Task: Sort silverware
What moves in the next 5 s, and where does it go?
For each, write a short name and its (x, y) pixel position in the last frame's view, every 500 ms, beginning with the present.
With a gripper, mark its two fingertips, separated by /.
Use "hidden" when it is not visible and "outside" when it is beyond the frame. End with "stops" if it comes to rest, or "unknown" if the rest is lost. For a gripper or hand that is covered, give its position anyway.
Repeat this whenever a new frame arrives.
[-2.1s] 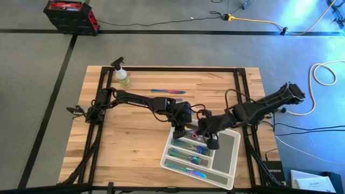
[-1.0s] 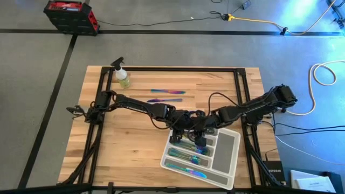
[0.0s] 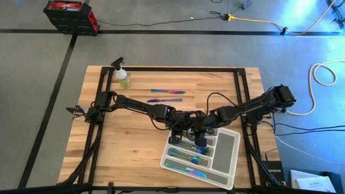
robot's left gripper: (183, 132)/(183, 132) (183, 131)/(183, 132) (185, 132)/(185, 132) (186, 132)/(186, 132) (186, 132)/(186, 132) (186, 132)/(186, 132) (186, 132)/(186, 132) (186, 131)/(186, 132) (185, 131)/(185, 132) (182, 129)/(182, 133) (172, 125)/(171, 129)
robot's right gripper: (191, 135)/(191, 133) (193, 126)/(193, 124) (193, 134)/(193, 126) (193, 135)/(193, 130) (190, 135)/(191, 133) (190, 135)/(190, 133) (190, 134)/(191, 132) (191, 133)/(191, 132) (191, 133)/(191, 133) (191, 133)/(191, 133) (193, 134)/(193, 134)

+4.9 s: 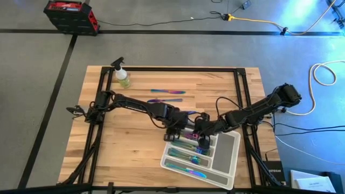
iridescent table knife: (197, 133) (209, 125) (218, 120) (222, 118) (222, 118) (220, 122) (219, 141) (213, 155) (199, 163) (190, 168) (189, 169)
robot's left gripper: (177, 126)/(176, 131) (174, 130)/(173, 133) (177, 128)/(176, 132) (176, 130)/(175, 133) (178, 127)/(177, 131) (180, 124)/(179, 128) (178, 114)/(178, 118) (163, 110)/(164, 114) (150, 113)/(150, 116) (151, 113)/(151, 115) (153, 107)/(154, 110)
robot's right gripper: (193, 133)/(193, 133) (205, 127)/(205, 127) (214, 119)/(214, 119) (215, 118)/(215, 118) (215, 118)/(215, 118) (211, 122)/(211, 122) (204, 145)/(204, 145) (198, 152)/(198, 152) (180, 163)/(180, 163) (183, 167)/(183, 167) (183, 169)/(184, 166)

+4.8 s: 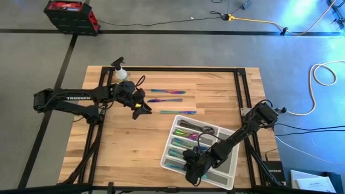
white cutlery tray: (201, 153) (201, 153) (201, 153) (194, 150) (181, 145) (170, 142) stops
iridescent table knife: (189, 169) (189, 169) (189, 169) (183, 166) (173, 163) (163, 160) stops
robot's left gripper: (152, 110)/(152, 113) (155, 108)/(155, 111) (157, 112)/(157, 115) (156, 115)/(156, 117) (154, 116)/(155, 119) (155, 107)/(156, 110) (156, 100)/(157, 103) stops
robot's right gripper: (184, 169)/(184, 168) (193, 158)/(195, 154) (221, 153)/(221, 150) (216, 149)/(216, 148) (195, 137)/(195, 137) (181, 133)/(181, 133) (173, 111)/(173, 111) (174, 103)/(174, 100) (172, 103)/(172, 98) (172, 103)/(172, 98) (177, 105)/(178, 102)

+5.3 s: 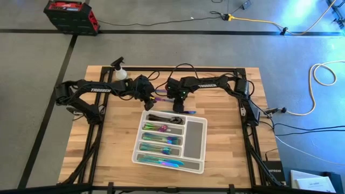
robot's right gripper: (177, 104)/(178, 102) (178, 104)/(178, 103) (178, 100)/(178, 99) (172, 103)/(173, 100) (172, 100)/(172, 97) (173, 101)/(173, 98) (176, 106)/(176, 103) (171, 101)/(172, 98) (169, 99)/(170, 96) (173, 103)/(174, 100) (173, 106)/(175, 101)

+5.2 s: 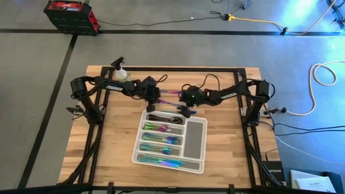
robot's right gripper: (176, 108)/(178, 101) (181, 107)/(182, 102) (182, 108)/(183, 104) (183, 110)/(184, 106) (185, 109)/(185, 105) (185, 107)/(186, 105) (187, 108)/(187, 106) (188, 108)/(188, 105) (186, 108)/(186, 106) stops

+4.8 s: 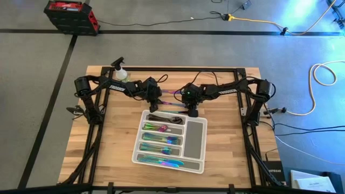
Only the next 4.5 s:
robot's left gripper: (162, 104)/(162, 104) (162, 104)/(162, 104) (162, 104)/(162, 104) (162, 104)/(162, 104) (165, 97)/(165, 97) (162, 88)/(162, 88) (160, 93)/(161, 94) (159, 106)/(163, 107) (159, 97)/(161, 103) (158, 102)/(160, 108)
robot's right gripper: (186, 110)/(185, 107) (186, 110)/(186, 106) (188, 109)/(188, 107) (188, 108)/(188, 106) (187, 107)/(187, 105) (182, 104)/(183, 102) (182, 103)/(182, 101) (182, 102)/(182, 101) (182, 105)/(182, 100) (182, 107)/(182, 103)

